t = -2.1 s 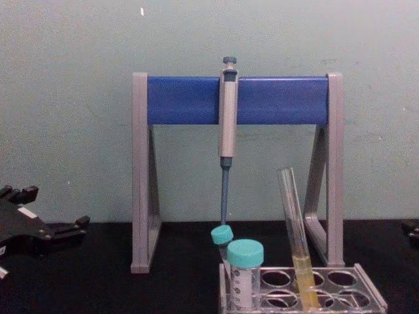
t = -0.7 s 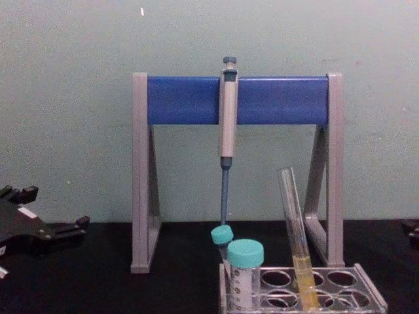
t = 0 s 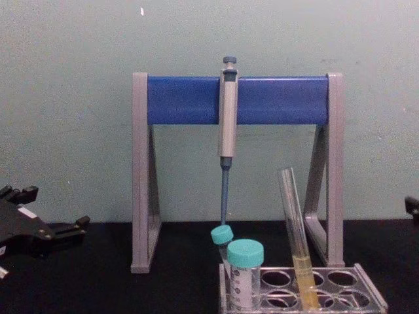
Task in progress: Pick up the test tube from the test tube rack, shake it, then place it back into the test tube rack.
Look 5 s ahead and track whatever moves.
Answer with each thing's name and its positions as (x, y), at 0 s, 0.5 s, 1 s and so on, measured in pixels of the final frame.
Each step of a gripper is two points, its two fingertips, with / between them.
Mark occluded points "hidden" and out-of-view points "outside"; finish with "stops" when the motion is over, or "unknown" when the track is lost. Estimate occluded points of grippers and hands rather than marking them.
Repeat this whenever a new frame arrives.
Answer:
robot's right gripper: (411, 204)/outside (384, 180)/outside (338, 199)/(377, 165) (305, 216)/(341, 184) (283, 220)/(320, 192) (275, 213)/(312, 190) (272, 217)/(309, 194) (271, 218)/(308, 194) (274, 215)/(304, 195) (284, 209)/(297, 200) (287, 207)/(296, 202)

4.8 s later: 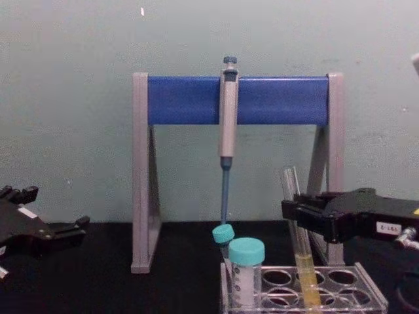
glass test tube with yellow liquid: (301, 244) (304, 239) (324, 157) (335, 138) (341, 128) (340, 134) (370, 163) (380, 156) (347, 157) (313, 159) (361, 172)
robot's right gripper: (287, 207)/(296, 202) (291, 200)/(300, 195) (322, 110)/(331, 107) (342, 81)/(351, 79) (341, 86)/(350, 83) (340, 90)/(348, 87) (366, 116)/(373, 113) (374, 116)/(382, 111) (325, 112)/(333, 107) (308, 113)/(315, 109) (352, 131)/(356, 127)

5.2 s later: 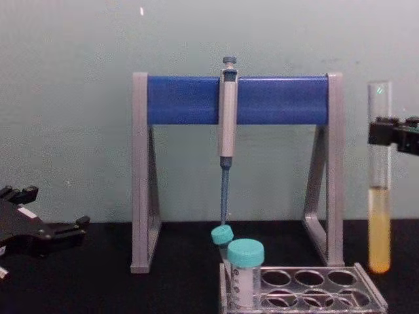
glass test tube with yellow liquid: (380, 177) (361, 154) (330, 145) (348, 151) (380, 160) (367, 144) (330, 139) (325, 155) (320, 170) (316, 186) (311, 209)
robot's right gripper: (371, 132)/(376, 127) (360, 112)/(367, 107) (321, 101)/(328, 97) (331, 101)/(336, 97) (375, 113)/(379, 109) (362, 98)/(369, 94) (327, 95)/(334, 92) (320, 111)/(326, 108) (318, 125)/(324, 121) (312, 142)/(318, 138) (304, 166)/(310, 161)

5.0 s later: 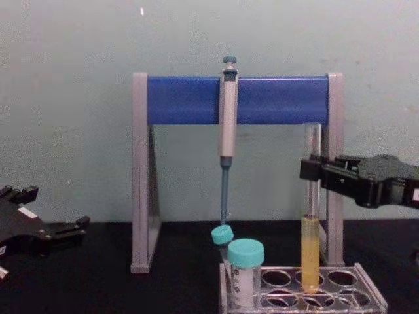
glass test tube with yellow liquid: (311, 209) (309, 225) (307, 238) (306, 241) (306, 243) (305, 245) (303, 245) stops
robot's right gripper: (304, 166)/(310, 161) (300, 188)/(306, 183) (298, 200)/(304, 195) (298, 209)/(304, 203) (298, 210)/(304, 204) (296, 210)/(304, 203) (288, 215)/(309, 197) (286, 218)/(313, 195) (333, 135)/(373, 120) (381, 193)/outside (384, 240)/outside

